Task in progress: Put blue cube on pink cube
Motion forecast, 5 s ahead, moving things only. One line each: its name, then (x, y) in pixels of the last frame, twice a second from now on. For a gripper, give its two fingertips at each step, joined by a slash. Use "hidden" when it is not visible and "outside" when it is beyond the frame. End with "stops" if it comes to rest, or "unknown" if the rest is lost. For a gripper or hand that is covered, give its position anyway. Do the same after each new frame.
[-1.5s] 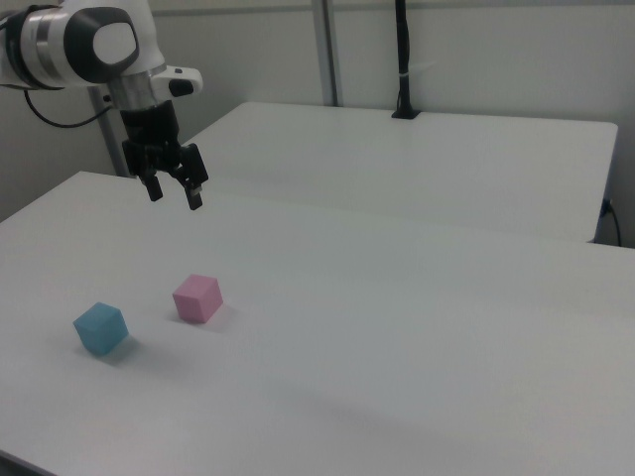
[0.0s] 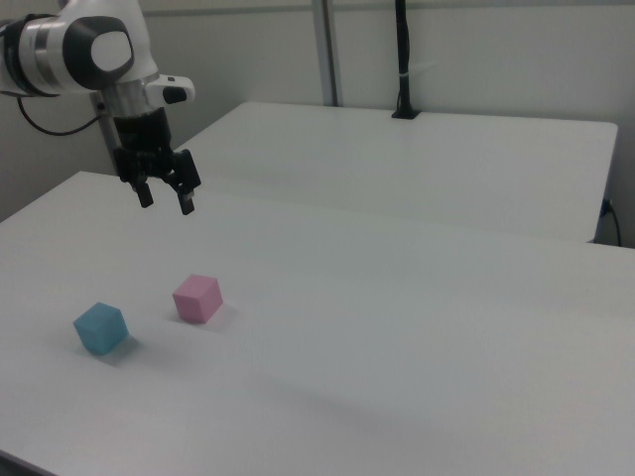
gripper: (189, 214)/(152, 208) (185, 220)/(147, 214) (129, 258)/(93, 252) (98, 293)/(62, 287) (102, 316)/(68, 308) (107, 323)/(73, 315) (108, 329)/(82, 323) (112, 324)/(78, 318) (114, 318)/(79, 313) (114, 314)/(79, 309) (116, 329)/(79, 326)

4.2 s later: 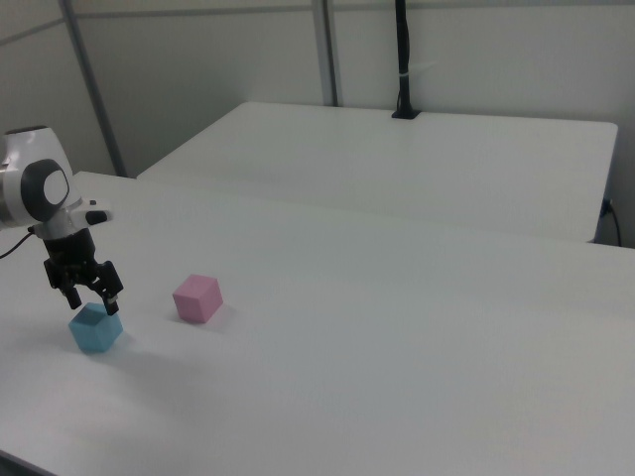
blue cube: (95, 327) (96, 328) (95, 323) (88, 282) (91, 247) (122, 228) (154, 208) (176, 219) (189, 257) (194, 270) (194, 270)
gripper: (114, 314)/(79, 309) (114, 317)/(78, 312) (116, 336)/(82, 334) (110, 311)/(86, 309) (92, 245)/(69, 241) (115, 212)/(94, 206) (172, 206)/(152, 200) (192, 243)/(171, 238) (203, 280)/(182, 276) (206, 287)/(178, 281) (208, 279)/(175, 273)

